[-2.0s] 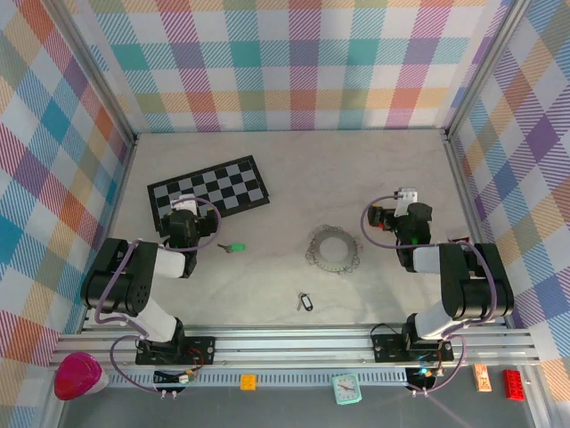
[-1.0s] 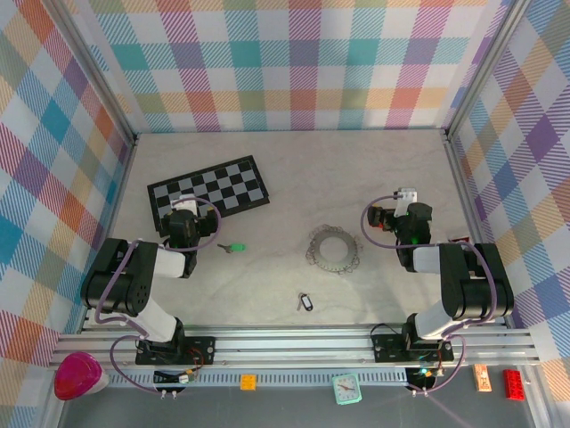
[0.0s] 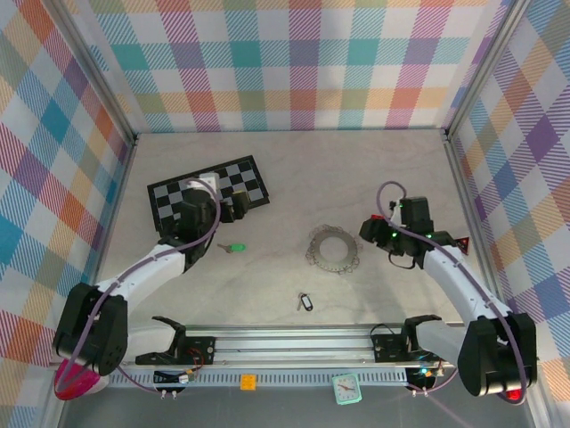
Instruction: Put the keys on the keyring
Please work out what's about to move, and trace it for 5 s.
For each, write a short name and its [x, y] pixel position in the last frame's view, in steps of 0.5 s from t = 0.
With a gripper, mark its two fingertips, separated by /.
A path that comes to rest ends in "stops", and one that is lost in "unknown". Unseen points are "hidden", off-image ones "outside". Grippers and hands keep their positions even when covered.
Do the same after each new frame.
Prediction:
robot's left gripper: [211, 195]/[241, 193] [261, 215]/[288, 218] [279, 219]/[303, 220] [283, 219]/[308, 220] [285, 220]/[309, 221] [285, 220]/[309, 221] [285, 220]/[309, 221] [284, 220]/[308, 221] [281, 221]/[306, 223] stops
robot's right gripper: [363, 231]/[376, 238] [341, 269]/[352, 274] [339, 272]/[346, 276] [340, 271]/[347, 275] [341, 271]/[346, 274] [342, 271]/[345, 273] [343, 271]/[345, 272] [345, 270]/[346, 271] [340, 270]/[341, 270] [336, 268]/[341, 268] [338, 265]/[340, 265]

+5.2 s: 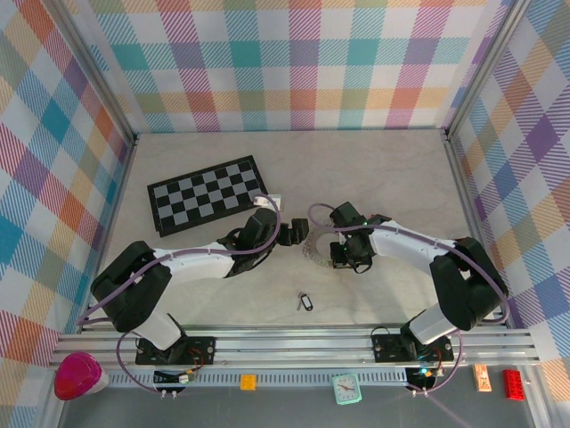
metal keyring disc: [330, 245] [330, 244] [330, 244] [330, 245] [330, 245] [330, 245] [329, 242] [320, 232] [293, 228] [281, 230] [280, 234]
robot's left gripper: [279, 219]/[304, 221] [279, 219]/[304, 221] [270, 216]/[296, 217] [261, 216]/[289, 216] [260, 216]/[288, 215] [260, 216]/[288, 215] [260, 215]/[287, 214] [264, 193]/[284, 203] [263, 186]/[272, 195] [269, 216]/[274, 224] [276, 224]/[278, 231]
robot's right gripper: [338, 264]/[340, 264] [335, 265]/[339, 265] [332, 264]/[339, 262] [336, 262]/[344, 261] [338, 264]/[343, 264] [339, 266]/[343, 265] [340, 258]/[341, 258] [325, 228]/[325, 227] [293, 214]/[293, 213] [283, 221]/[283, 221] [283, 226]/[283, 225]

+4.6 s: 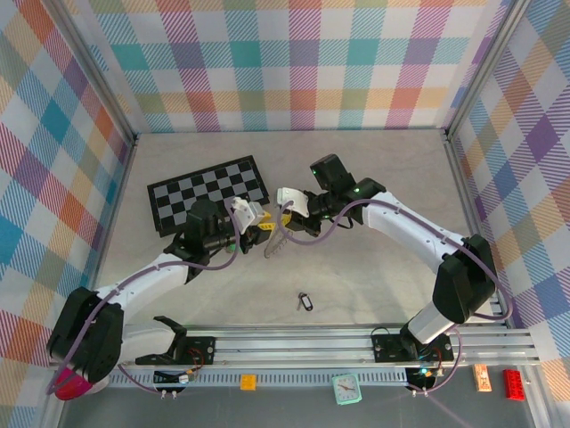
metal keyring disc: [280, 231] [280, 235] [280, 240] [281, 245] [284, 250] [285, 251] [286, 250] [286, 252] [286, 254] [286, 257] [287, 259]
robot's left gripper: [271, 217]/[275, 224] [276, 225]/[278, 232] [277, 229]/[279, 235] [278, 234]/[278, 235] [281, 238]/[281, 238] [282, 238]/[282, 238] [281, 238]/[282, 241] [280, 235]/[282, 244] [281, 242]/[281, 242] [283, 245]/[283, 245] [286, 245]/[286, 245]
robot's right gripper: [283, 224]/[283, 223] [283, 226]/[283, 225] [279, 230]/[279, 230] [278, 233]/[278, 232] [291, 246]/[291, 235] [288, 240]/[288, 232] [284, 240]/[284, 239] [284, 240]/[284, 240] [285, 246]/[285, 240] [295, 252]/[296, 245] [292, 248]/[293, 240]

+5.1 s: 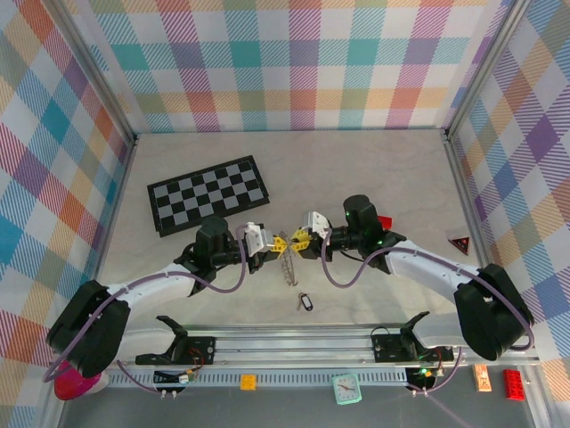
metal keyring disc: [287, 259] [288, 255] [286, 257] [286, 259] [286, 261] [286, 261] [289, 256] [292, 252] [310, 248] [328, 244] [338, 242]
robot's left gripper: [286, 246]/[286, 246] [287, 244]/[287, 247] [284, 246]/[285, 249] [284, 244]/[285, 248] [284, 245]/[285, 247] [284, 248]/[284, 248] [283, 243]/[284, 249] [248, 194]/[260, 205] [252, 222]/[262, 225] [285, 279]/[294, 285] [307, 286]/[310, 297]
robot's right gripper: [292, 248]/[292, 241] [289, 246]/[289, 245] [288, 248]/[288, 247] [288, 249]/[288, 248] [288, 249]/[288, 248] [286, 251]/[286, 248] [285, 250]/[285, 249] [295, 243]/[295, 243] [318, 233]/[319, 232] [342, 226]/[343, 226] [347, 228]/[348, 228]

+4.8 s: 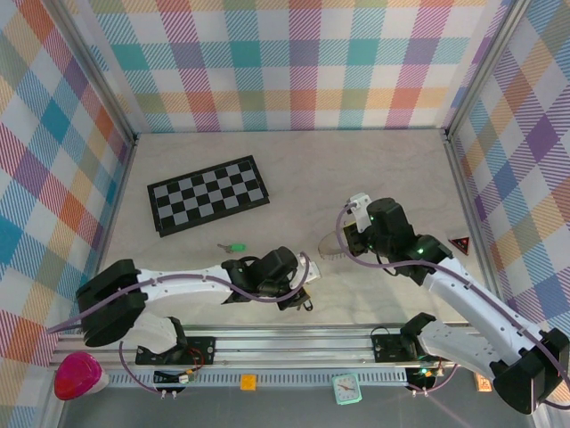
metal keyring disc: [338, 242] [338, 241] [338, 241] [337, 242] [329, 246] [320, 250] [307, 256] [297, 261] [294, 264] [291, 264] [289, 266]
key with black tag: [305, 301] [304, 301] [304, 300] [304, 300] hidden hidden [283, 253] [285, 254] [286, 257] stops
robot's left gripper: [303, 285]/[307, 294] [307, 288]/[310, 300] [307, 289]/[308, 293] [306, 289]/[306, 289] [303, 272]/[303, 272] [285, 250]/[285, 250] [286, 245]/[286, 245] [285, 245]/[285, 245] [285, 251]/[285, 251] stops
robot's right gripper: [347, 228]/[347, 227] [348, 228]/[348, 228] [348, 229]/[349, 229] [348, 229]/[349, 229] [345, 232]/[346, 232] [325, 237]/[326, 237] [309, 242]/[309, 241] [300, 249]/[300, 248] [296, 253]/[296, 253] [292, 254]/[292, 253] [290, 255]/[290, 254]

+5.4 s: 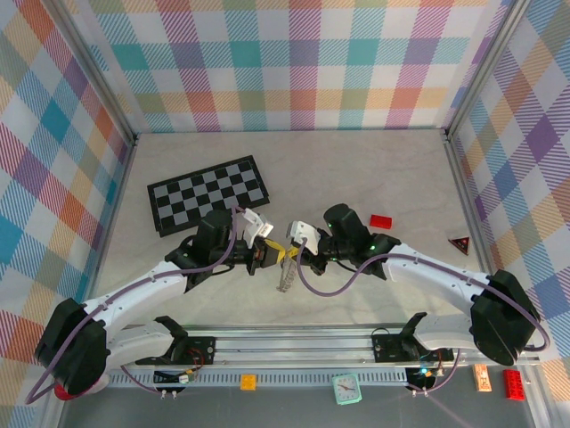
robot's left gripper: [284, 251]/[284, 251] [284, 250]/[284, 250] [282, 247]/[282, 247] [282, 248]/[282, 248] [282, 248]/[282, 248] [274, 245]/[279, 249] [271, 242]/[275, 250] [282, 254]/[282, 261] stops

